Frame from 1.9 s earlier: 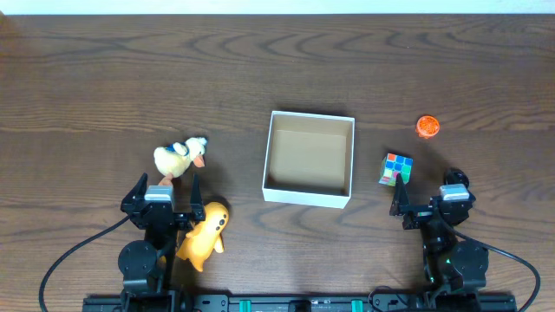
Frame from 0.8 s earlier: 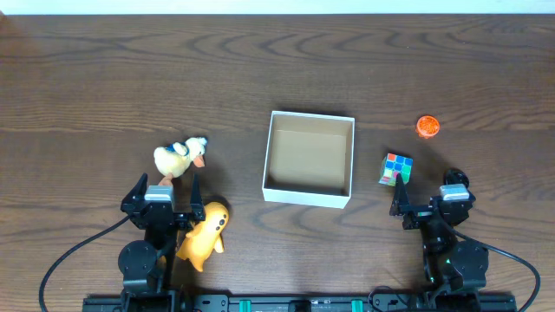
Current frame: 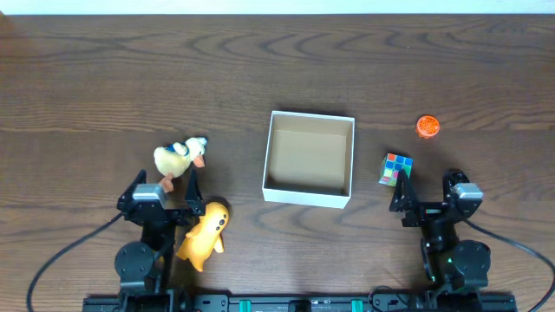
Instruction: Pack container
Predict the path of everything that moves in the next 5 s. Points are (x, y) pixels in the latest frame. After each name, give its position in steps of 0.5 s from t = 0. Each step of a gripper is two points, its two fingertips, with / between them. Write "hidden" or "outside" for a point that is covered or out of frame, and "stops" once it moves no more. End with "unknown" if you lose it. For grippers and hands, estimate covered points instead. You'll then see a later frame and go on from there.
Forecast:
multicolored puzzle cube: (395, 170) (395, 170) (395, 170) (395, 170) (395, 170) (395, 171) (368, 146) (338, 125) (329, 137) (335, 136) (336, 138)
robot's left gripper: (143, 169)/(190, 168) (137, 126)/(185, 123) (146, 136)/(191, 133) stops
robot's right gripper: (403, 169)/(444, 171) (406, 151)/(452, 159) (389, 144)/(431, 153) (383, 156)/(423, 166) (381, 165)/(408, 171) (384, 166)/(405, 171) (379, 121)/(403, 125) (320, 125)/(344, 124) (316, 135)/(338, 134) (323, 133)/(345, 135) (315, 132)/(354, 136)

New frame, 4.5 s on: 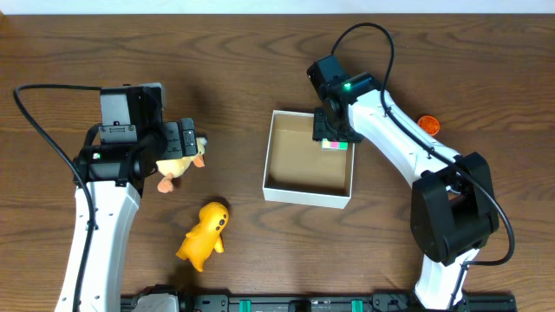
multicolored puzzle cube: (335, 136) (336, 138) (338, 139) (334, 138) (328, 137) (322, 135) stops
orange round disc: (428, 127) hidden hidden hidden hidden hidden hidden (428, 127) (429, 128) (431, 129) (419, 112)
robot's right gripper: (323, 133)/(345, 135) (315, 132)/(354, 136) (329, 126)/(336, 126) (371, 123)/(374, 124) (357, 134)/(361, 135) (352, 127)/(366, 129) (420, 103)/(458, 122) (420, 121)/(457, 138) (415, 127)/(448, 142) (422, 129)/(439, 136) (416, 125)/(434, 131)

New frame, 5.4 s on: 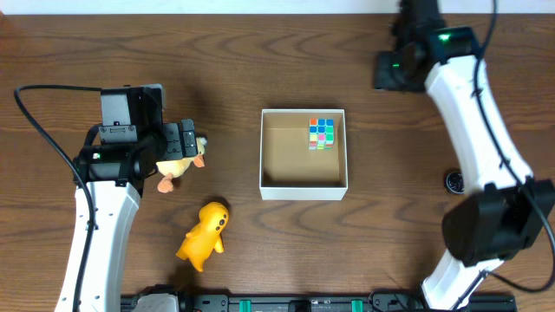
robot's right gripper: (367, 80)/(388, 80) (291, 126)/(309, 119) (289, 134)/(307, 127) (289, 134)/(306, 126) (290, 136)/(307, 128) (289, 134)/(315, 126) (291, 134)/(313, 126) (348, 90)/(384, 92) (452, 124)/(489, 152) (435, 163)/(468, 189) (430, 168)/(462, 193)

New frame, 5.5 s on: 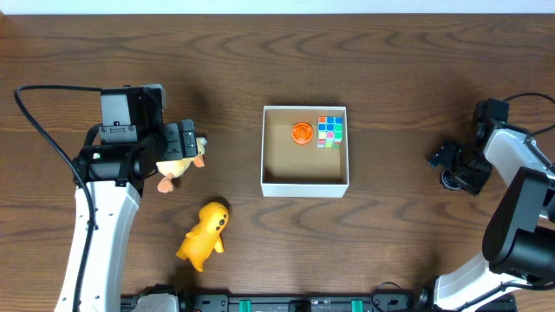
black round disc: (452, 179) (450, 177) hidden hidden hidden hidden hidden (323, 157) stops
robot's left gripper: (146, 135)/(191, 132) (146, 135)/(191, 133) (146, 135)/(191, 133) (146, 135)/(191, 133) (146, 135)/(191, 133) (146, 135)/(191, 133) (146, 135)/(191, 133) (146, 135)/(191, 133) (146, 135)/(191, 133) (146, 139)/(191, 138) (158, 139)/(194, 158)
robot's right gripper: (436, 167)/(461, 185) (438, 170)/(459, 184) (430, 141)/(448, 150) (341, 112)/(361, 112) (310, 155)/(328, 150) (316, 154)/(334, 150) (316, 154)/(337, 149) (314, 155)/(338, 149) (311, 149)/(334, 142) (352, 80)/(399, 83) (415, 87)/(460, 104)

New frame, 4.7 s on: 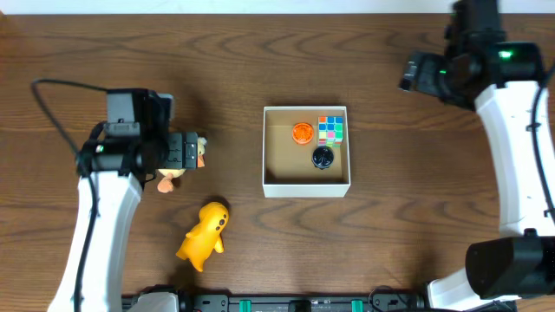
plush duck: (179, 160) (180, 161) (184, 165) (193, 138) (288, 123) (293, 132) (291, 140) stops
robot's left gripper: (148, 144)/(192, 147) (162, 134)/(194, 157) (173, 155)/(191, 170) (192, 129)/(195, 131) (288, 115)/(290, 120) (298, 128)/(299, 133) (285, 108)/(295, 145) (281, 96)/(296, 136) (169, 127)/(214, 147) (174, 194)/(218, 201) (184, 217)/(226, 222)
robot's right gripper: (407, 79)/(452, 94) (414, 91)/(459, 108) (415, 94)/(460, 111) (416, 94)/(462, 111) stops

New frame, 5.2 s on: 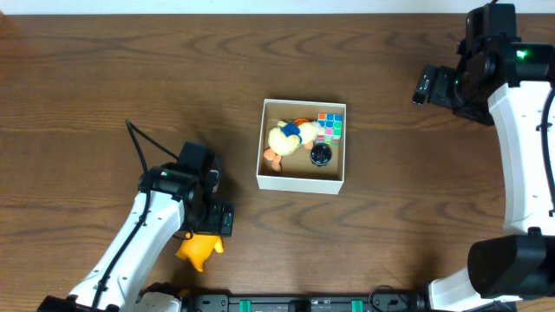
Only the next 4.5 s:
yellow rubber figure: (204, 236) (204, 236) (205, 236) (208, 229) (220, 183) (232, 132) hidden (294, 163) (297, 167) (299, 172)
robot's left gripper: (185, 223)/(226, 228) (188, 228)/(228, 231) (195, 231)/(221, 232) (206, 231)/(210, 232) (215, 171)/(218, 172) (267, 103)/(268, 105) (300, 147)/(300, 149) (297, 159)/(298, 164) (299, 160)/(303, 178) (293, 136)/(298, 156)

